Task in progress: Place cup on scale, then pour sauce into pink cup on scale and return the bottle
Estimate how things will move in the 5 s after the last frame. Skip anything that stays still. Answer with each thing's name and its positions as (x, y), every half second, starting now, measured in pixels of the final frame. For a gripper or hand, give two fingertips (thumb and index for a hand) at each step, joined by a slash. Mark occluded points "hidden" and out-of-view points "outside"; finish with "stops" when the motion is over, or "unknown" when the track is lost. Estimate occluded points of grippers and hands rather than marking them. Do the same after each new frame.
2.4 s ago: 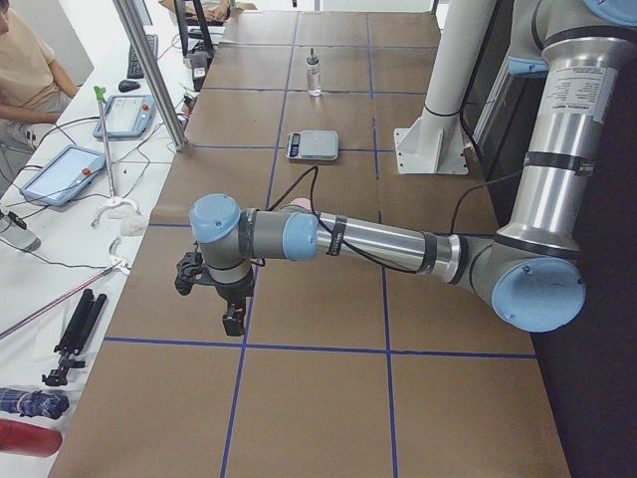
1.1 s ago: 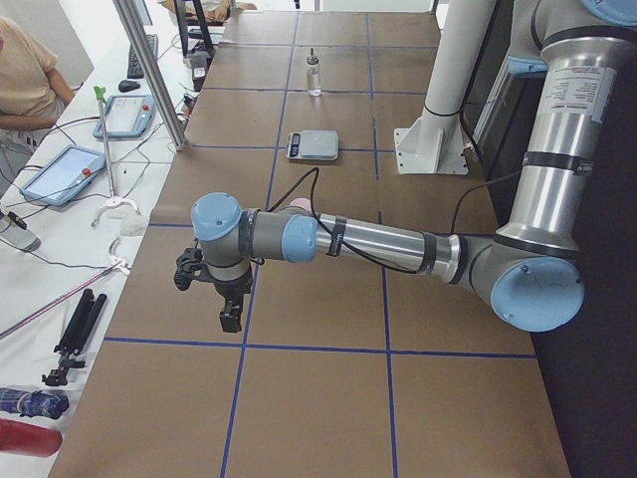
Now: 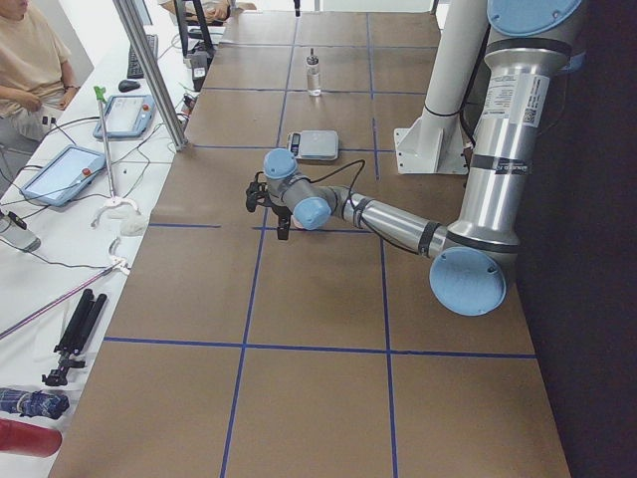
pink cup: (301, 211) (301, 211) (301, 211) (303, 204) (307, 177) (312, 151) (315, 129) stops
person's left hand: (63, 102)/(62, 108) (60, 101)/(61, 108) (60, 101)/(62, 108) (67, 98)/(68, 105) (81, 86)/(84, 93) (96, 74)/(100, 81) (108, 64)/(113, 71) stops
person's right hand: (41, 102)/(38, 110) (35, 118)/(34, 126) (32, 128)/(31, 137) (37, 122)/(36, 131) (61, 100)/(62, 106) (84, 79)/(88, 80) (104, 61)/(110, 60) stops
robot's left gripper: (283, 239)/(287, 215) (299, 229)/(302, 207) (306, 229)/(308, 211) (305, 212)/(305, 211) (297, 165)/(297, 164) (310, 136)/(309, 136) (322, 135)/(321, 135) (320, 137)/(320, 136) (320, 138)/(320, 136) (319, 138)/(318, 132) (311, 129)/(311, 116)

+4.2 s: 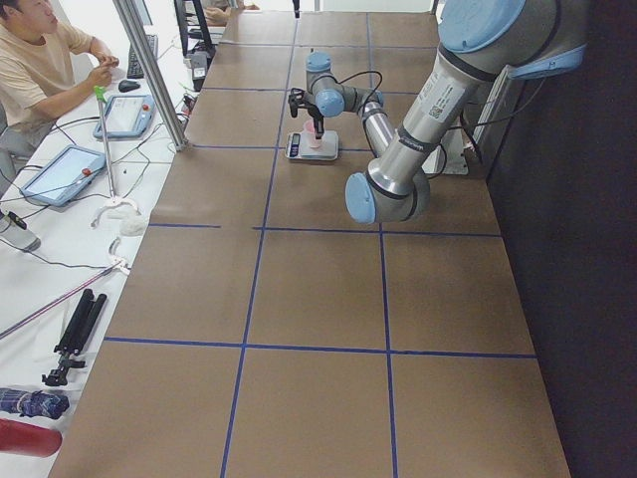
robot's left gripper: (320, 139)/(319, 135) (317, 135)/(316, 127) (308, 128)/(308, 114) (299, 129)/(299, 115) (296, 130)/(297, 116) (290, 134)/(290, 120) (289, 137)/(289, 123) stops
robot's right gripper: (300, 20)/(299, 14) (299, 19)/(298, 14) (296, 31)/(295, 27) (312, 40)/(310, 38) (330, 54)/(327, 51) (333, 69)/(330, 62) (331, 80)/(329, 70) (321, 80)/(321, 71) (317, 82)/(318, 72) (317, 84)/(318, 73) (313, 88)/(315, 76)

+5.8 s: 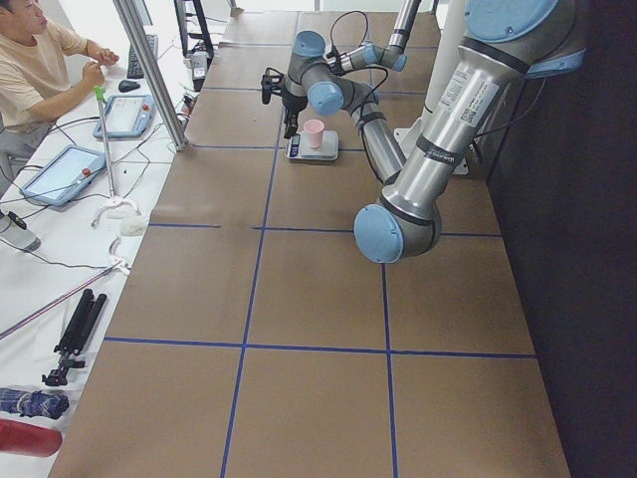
person's right hand: (96, 65)/(101, 67) (96, 64)/(101, 65) (97, 64)/(102, 63) (97, 64)/(103, 62) (100, 64)/(106, 61) (103, 64)/(109, 61) (105, 64)/(112, 61) (106, 64)/(113, 61) stops

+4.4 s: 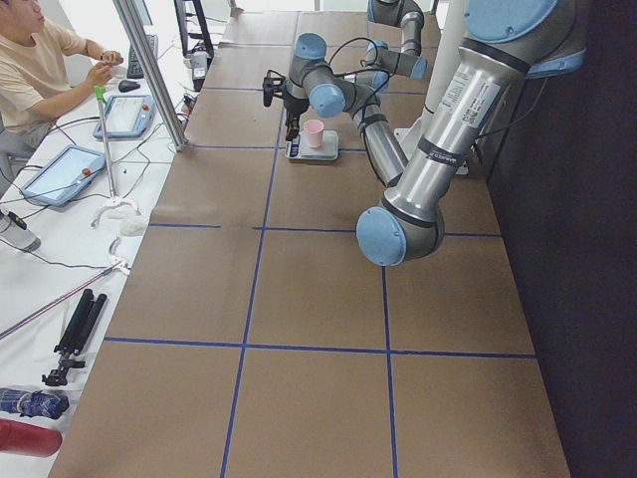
robot's right gripper: (307, 93)/(303, 80) (307, 93)/(302, 79) (305, 91)/(301, 78) (305, 89)/(300, 78) (304, 87)/(299, 77) (303, 85)/(297, 75) (302, 84)/(297, 75) (302, 83)/(296, 73) (301, 80)/(296, 69) (302, 84)/(298, 70) (305, 89)/(301, 73)

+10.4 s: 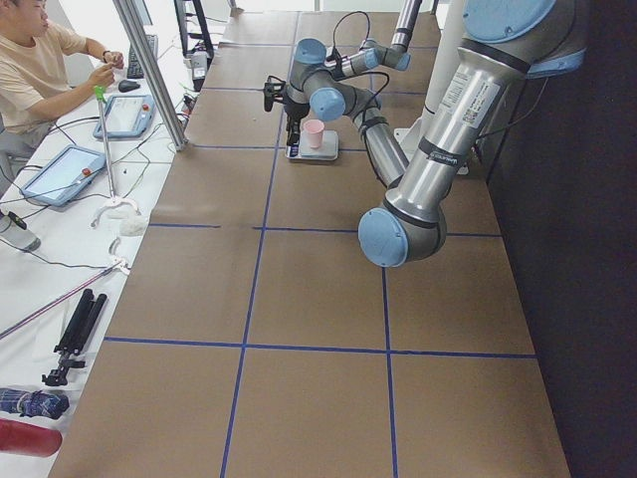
robot's left gripper: (290, 146)/(290, 132) (290, 145)/(290, 131) (290, 145)/(290, 131) (288, 149)/(289, 135) (270, 162)/(275, 149) (235, 189)/(243, 177) (206, 227)/(218, 212) (206, 263)/(217, 242) (224, 305)/(236, 275) (238, 303)/(251, 275) (249, 305)/(259, 276)
robot's right gripper: (310, 89)/(313, 78) (316, 90)/(319, 78) (327, 86)/(328, 76) (336, 77)/(335, 67) (328, 60)/(326, 50) (312, 38)/(311, 29) (295, 21)/(296, 12) (299, 10)/(298, 2) (301, 8)/(300, 0) (306, 11)/(305, 3) (306, 12)/(305, 5)

